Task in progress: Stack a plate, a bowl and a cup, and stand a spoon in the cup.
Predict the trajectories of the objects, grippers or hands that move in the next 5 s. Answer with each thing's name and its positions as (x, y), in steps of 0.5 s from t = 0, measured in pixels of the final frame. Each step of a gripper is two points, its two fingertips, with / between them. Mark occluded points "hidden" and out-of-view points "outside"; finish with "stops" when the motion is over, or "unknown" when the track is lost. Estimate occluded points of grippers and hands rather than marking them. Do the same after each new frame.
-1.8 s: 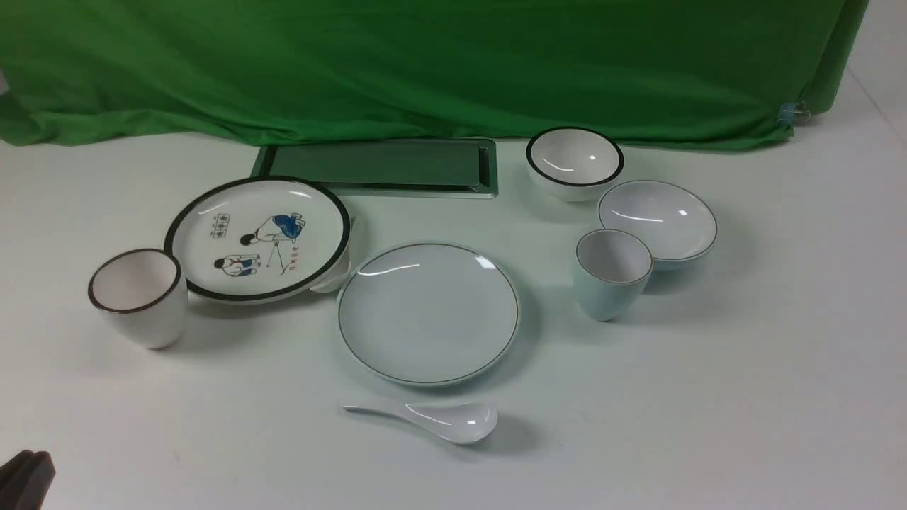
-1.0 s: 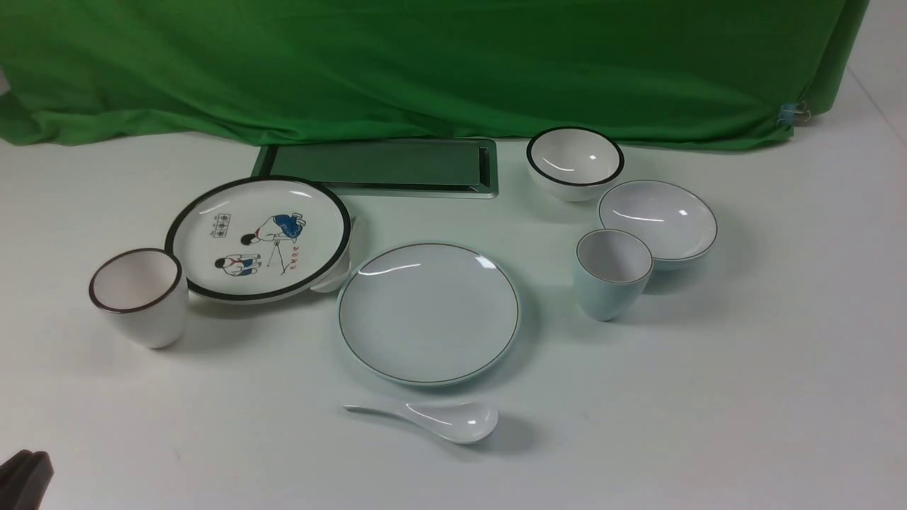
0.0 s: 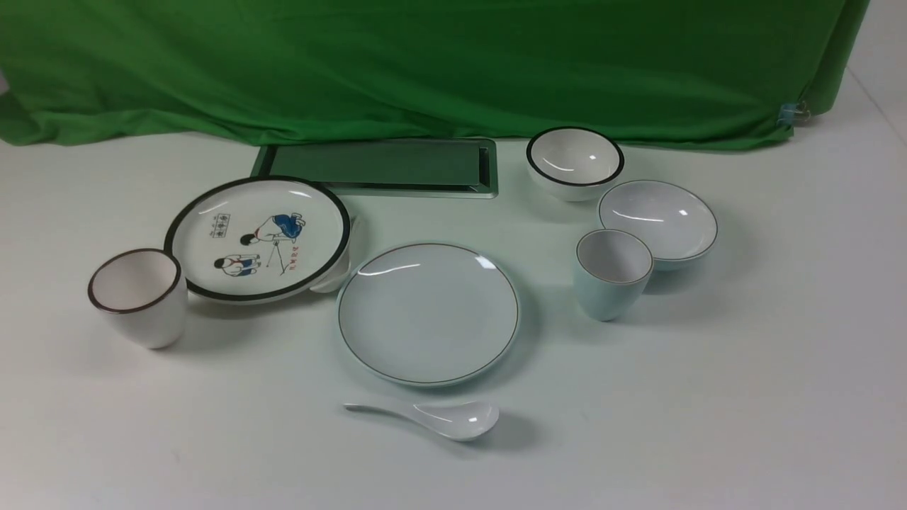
pale blue bowl: (658, 227) (658, 227) (658, 227) (658, 227) (652, 214) (526, 160) (451, 266) (437, 288) stops
robot's left gripper: outside outside (172, 202)/(173, 202) (191, 199)/(192, 199) (193, 206)/(195, 206) (215, 229)/(217, 229) (219, 238)/(220, 238) stops
robot's right gripper: outside outside (799, 241)/(814, 241) (683, 192)/(718, 188) (688, 203)/(694, 202) (563, 147)/(569, 146) (463, 260)/(471, 256) (530, 208)/(564, 187) (614, 255)/(637, 245) (603, 228)/(636, 211) (582, 274)/(602, 262)

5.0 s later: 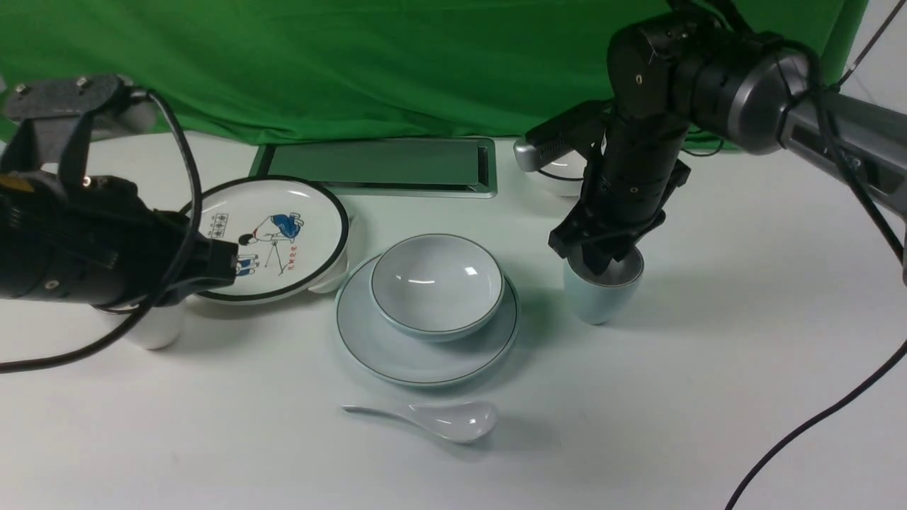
pale blue bowl: (437, 288) (437, 288) (437, 288) (437, 290) (426, 299) stops
pale blue cup: (604, 276) (604, 276) (590, 237) (464, 270) (429, 286) (425, 282) stops
white ceramic spoon: (432, 421) (432, 421) (432, 421) (432, 421) (432, 421) (432, 421) (432, 421) (417, 435) (390, 463) (394, 468) (376, 470)
robot's left gripper: (220, 238)/(221, 238) (220, 237)/(221, 238) (221, 237)/(222, 237) (224, 233)/(226, 233) (225, 234)/(226, 234) (226, 234)/(228, 234) (230, 241)/(232, 241) (230, 240)/(231, 240) (236, 259)/(237, 259) (323, 381)/(364, 387) (356, 414)/(415, 415)
robot's right gripper: (582, 274)/(602, 262) (591, 243)/(620, 225) (609, 246)/(615, 242) (444, 248)/(449, 242) (421, 275)/(426, 270) (426, 268)/(450, 247) (517, 280)/(518, 279) (461, 419)/(462, 418) (428, 476)/(429, 474) (656, 390)/(666, 380) (714, 436)/(727, 425)

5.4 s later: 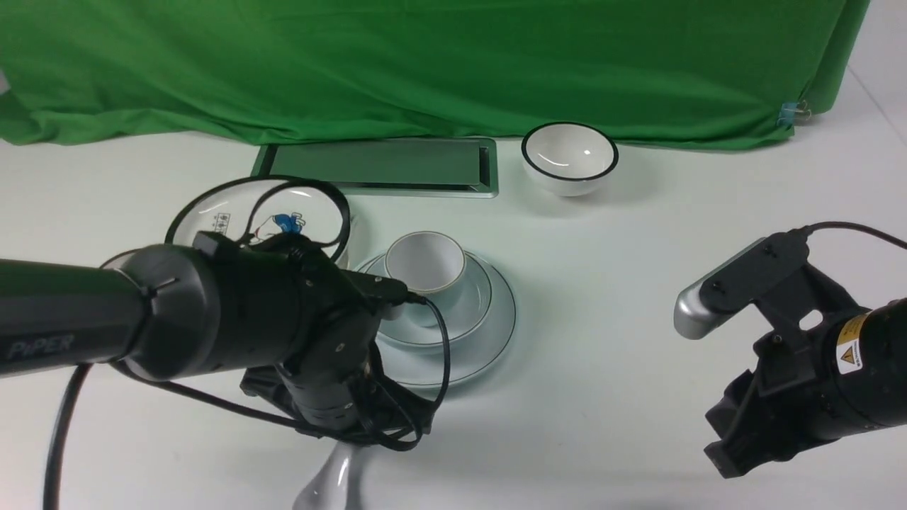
white ceramic spoon: (336, 469) (351, 363) (437, 178) (438, 228) (438, 241) stops
robot's left gripper: (356, 413)/(369, 415) (402, 204)/(416, 208) (427, 107)/(439, 110) (434, 147)/(451, 154) (363, 75)/(395, 87) outside (68, 213)/(68, 213) (39, 339)/(40, 339) (29, 452)/(30, 452) stops
robot's right gripper: (710, 432)/(725, 420) (695, 404)/(710, 391) (680, 371)/(694, 360) (689, 350)/(693, 347) (905, 408)/(906, 407) (890, 431)/(891, 429) (845, 496)/(851, 492) (843, 499)/(852, 493) (841, 500)/(855, 491) (838, 502)/(858, 489) (849, 503)/(872, 488)

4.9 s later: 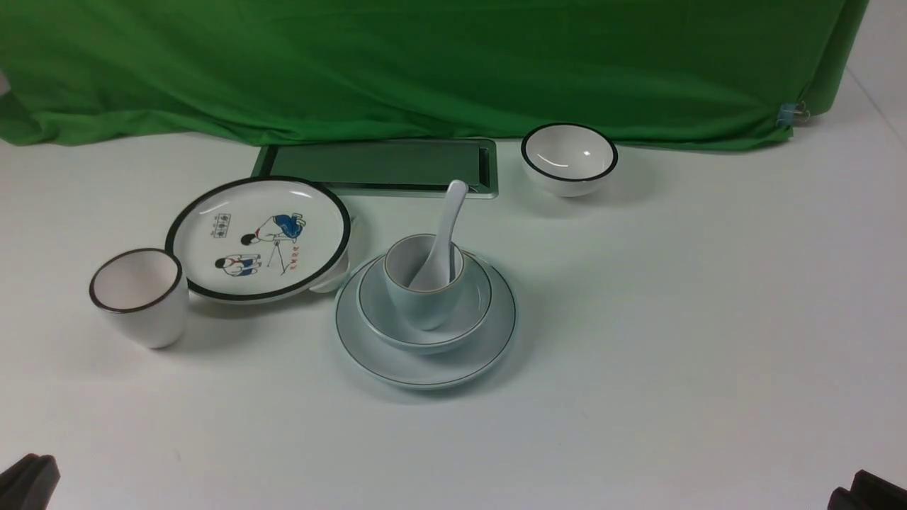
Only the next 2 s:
robot's right gripper: (839, 503)/(860, 489) outside outside stops

